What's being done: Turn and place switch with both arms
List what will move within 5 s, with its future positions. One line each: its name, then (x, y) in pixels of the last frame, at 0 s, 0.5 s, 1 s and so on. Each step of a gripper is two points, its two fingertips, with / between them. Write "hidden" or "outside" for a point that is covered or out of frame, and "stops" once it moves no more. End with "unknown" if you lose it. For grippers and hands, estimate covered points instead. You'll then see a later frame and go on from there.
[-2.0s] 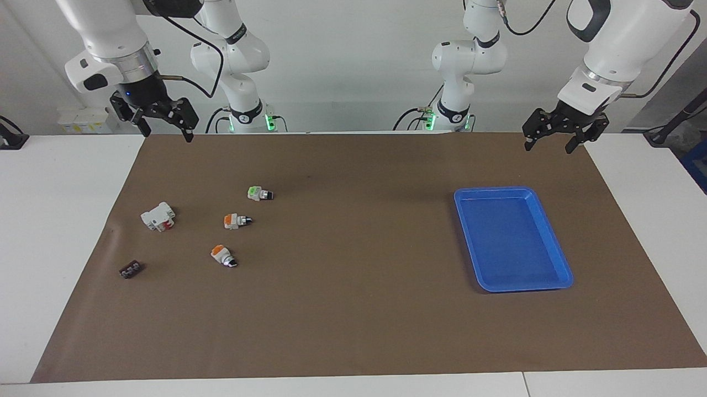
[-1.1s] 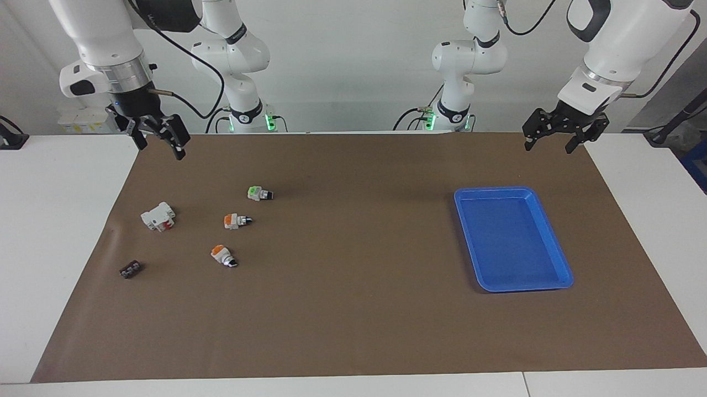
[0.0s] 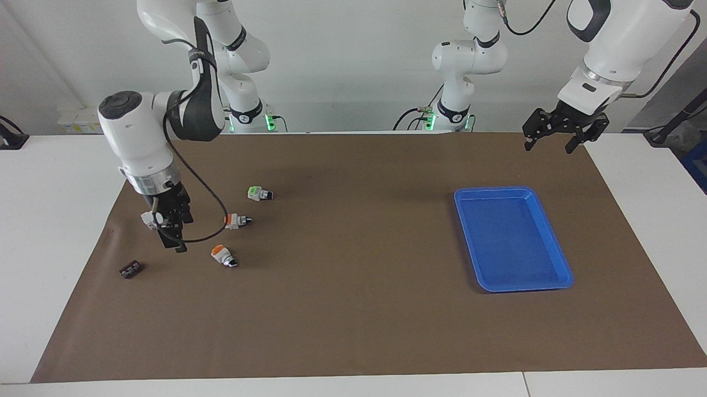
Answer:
white switch with orange end: (223, 256) (223, 256) (223, 256) (223, 256) (238, 252) (295, 218) (366, 172) (401, 154) stops
robot's left gripper: (530, 147)/(568, 149) (530, 147)/(568, 149) (530, 147)/(568, 149) (530, 147)/(568, 149) (522, 147)/(561, 150) (507, 145)/(546, 150) (500, 144)/(536, 151) (451, 140)/(477, 154) (423, 140)/(437, 152) (415, 145)/(429, 157) (414, 148)/(426, 158)
robot's right gripper: (188, 222)/(183, 249) (218, 243)/(204, 270) (228, 242)/(215, 269) (229, 244)/(219, 265) (231, 248)/(228, 263) (283, 222)/(288, 234) (364, 170)/(372, 179) (397, 154)/(405, 165) stops

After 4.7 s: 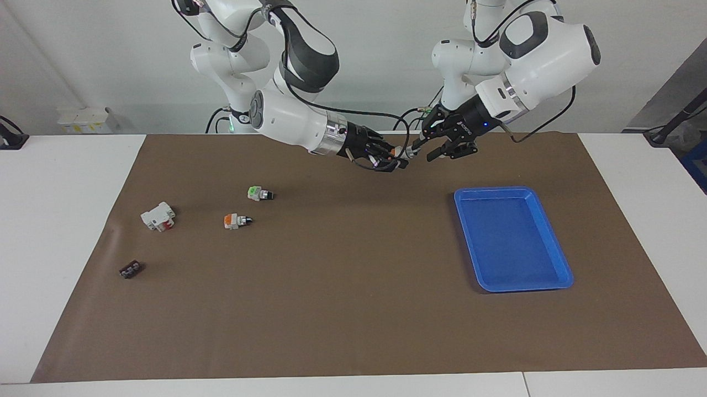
robot's left gripper: (415, 146)/(428, 158) (414, 148)/(423, 157) (415, 150)/(418, 152) (416, 150)/(418, 151) (416, 150)/(417, 150) (414, 149)/(415, 148) (409, 144)/(410, 142) stops

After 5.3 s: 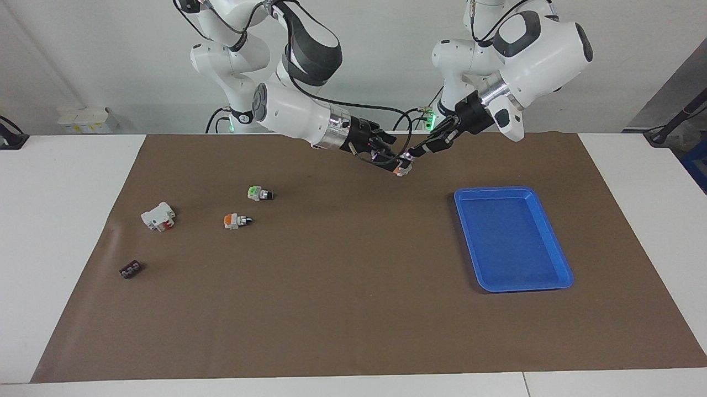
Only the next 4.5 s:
white switch with orange end: (404, 165) (432, 185) (473, 194) (485, 203) (488, 210) stops
robot's left gripper: (416, 154)/(417, 152) (442, 175)/(443, 174) (482, 184)/(484, 183) (494, 194)/(496, 193) (497, 201)/(500, 201) (495, 202)/(501, 201) (513, 198)/(541, 199) (537, 158)/(574, 161) (546, 131)/(586, 135) (541, 128)/(580, 133)
robot's right gripper: (395, 142)/(408, 164) (381, 143)/(397, 160) (308, 168)/(333, 177) (232, 183)/(265, 189) (180, 170)/(218, 175) (157, 154)/(196, 160) (149, 147)/(187, 152) (150, 137)/(189, 141) stops

